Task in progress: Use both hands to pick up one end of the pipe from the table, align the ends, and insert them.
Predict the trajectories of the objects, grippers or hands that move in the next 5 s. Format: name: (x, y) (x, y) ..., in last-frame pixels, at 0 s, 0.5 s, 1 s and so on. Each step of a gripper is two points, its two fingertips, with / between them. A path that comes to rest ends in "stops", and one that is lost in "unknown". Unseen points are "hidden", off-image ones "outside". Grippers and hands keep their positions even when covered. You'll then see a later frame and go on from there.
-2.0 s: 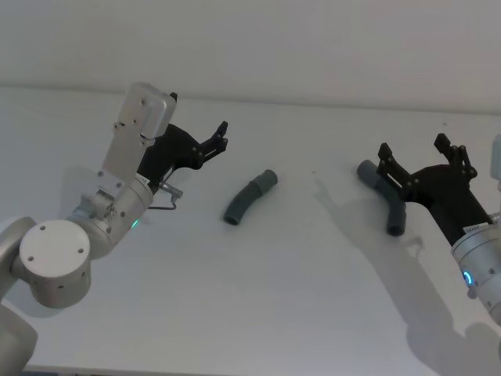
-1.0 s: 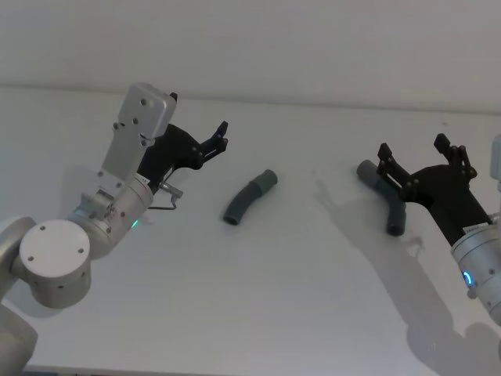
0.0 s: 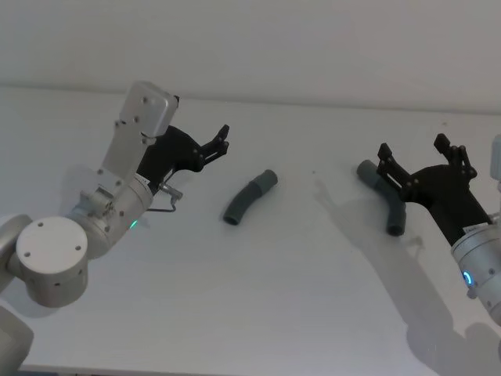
robot's left gripper: (178, 99)/(226, 129) (198, 112)/(241, 144) (214, 126)/(254, 159) (222, 143)/(260, 175) (229, 156)/(266, 188) (232, 160)/(268, 192) (235, 160)/(270, 191) (239, 164)/(273, 194) (240, 170)/(273, 200) (241, 174)/(273, 203) (248, 181)/(266, 198)

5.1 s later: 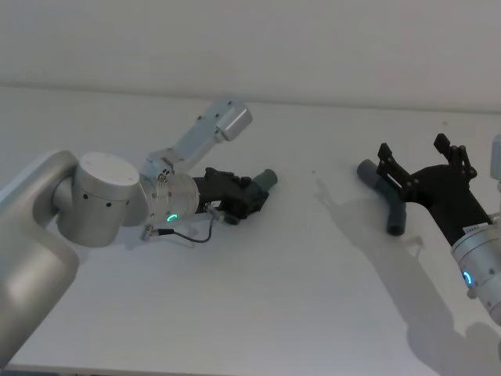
robot's right gripper: (383, 146)/(437, 135) (383, 146)/(437, 135) (378, 155)/(432, 141) (370, 176)/(420, 157) (373, 184)/(421, 170) (367, 186)/(414, 173) (363, 190)/(408, 178) (364, 191)/(408, 181) (372, 189)/(399, 183) (382, 188)/(391, 186) (382, 188)/(390, 186)

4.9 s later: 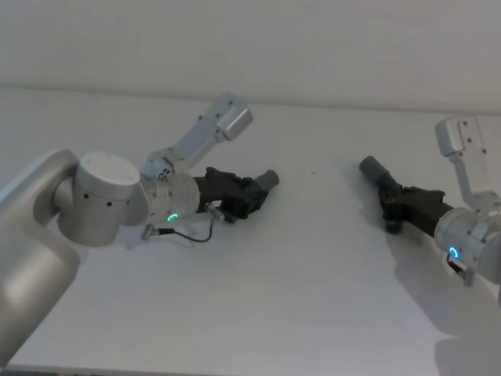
gray hose with white connector: (254, 192) (261, 177) (268, 161) (256, 166) (253, 175) (268, 187) (283, 200) (290, 204) (292, 207) (293, 210) (295, 213)
gray hose with socket end: (386, 192) (392, 176) (398, 159) (406, 165) (412, 184) (415, 211) (417, 234) (418, 244) stops
robot's left gripper: (252, 184)/(263, 195) (263, 166)/(274, 178) (271, 149)/(280, 163) (257, 158)/(263, 174) (254, 167)/(258, 185) (276, 178)/(275, 197) (295, 193)/(291, 213) (299, 198)/(295, 218) (306, 193)/(301, 213) (309, 199)/(304, 219) (302, 206)/(297, 226)
robot's right gripper: (382, 188)/(391, 187) (385, 169)/(394, 167) (391, 149)/(400, 146) (395, 160)/(402, 154) (402, 181)/(408, 173) (406, 212)/(408, 203) (406, 237)/(406, 227) (407, 245)/(407, 235) stops

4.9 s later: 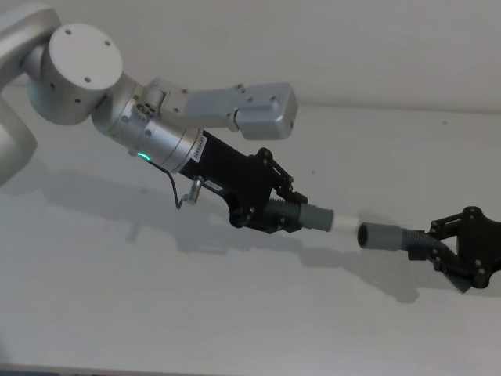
gray hose with white connector: (294, 213) (297, 213) (300, 213) (293, 221) (288, 217) (285, 213) (284, 211) (282, 211) (277, 212) (273, 211) (271, 208)
gray hose with socket end: (419, 248) (419, 248) (419, 249) (419, 248) (419, 248) (415, 247) (407, 245) (404, 244) (403, 243) (402, 239) (402, 233)
robot's left gripper: (304, 206)/(298, 226) (301, 203)/(295, 223) (309, 205)/(304, 226) (303, 215)/(297, 236) (296, 207)/(291, 228) (295, 205)/(290, 226) (294, 203)/(289, 224) (293, 202)/(288, 223) (288, 205)/(283, 226) (281, 203)/(276, 224) (280, 200)/(275, 221)
robot's right gripper: (408, 249)/(407, 238) (408, 249)/(407, 238) (408, 249)/(407, 238) (407, 249)/(407, 238) (408, 249)/(407, 238) (405, 248)/(405, 237) (395, 246)/(395, 235) (392, 245)/(391, 234) (392, 244)/(392, 234) (391, 243)/(391, 233) (391, 234)/(392, 224)

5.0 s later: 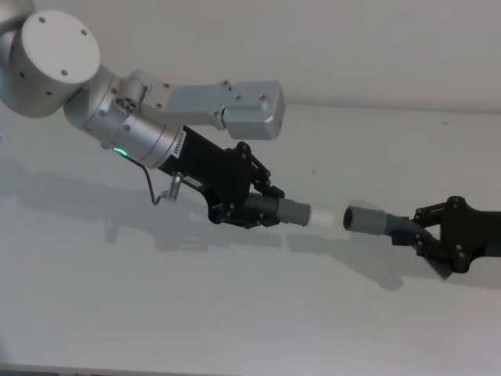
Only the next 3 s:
gray hose with white connector: (271, 208) (272, 207) (276, 204) (280, 205) (282, 204) (286, 201) (289, 201)
robot's left gripper: (280, 200)/(275, 221) (280, 198)/(275, 219) (285, 195)/(281, 216) (288, 196)/(284, 217) (291, 196)/(287, 217) (296, 193)/(292, 214) (298, 192)/(294, 213)

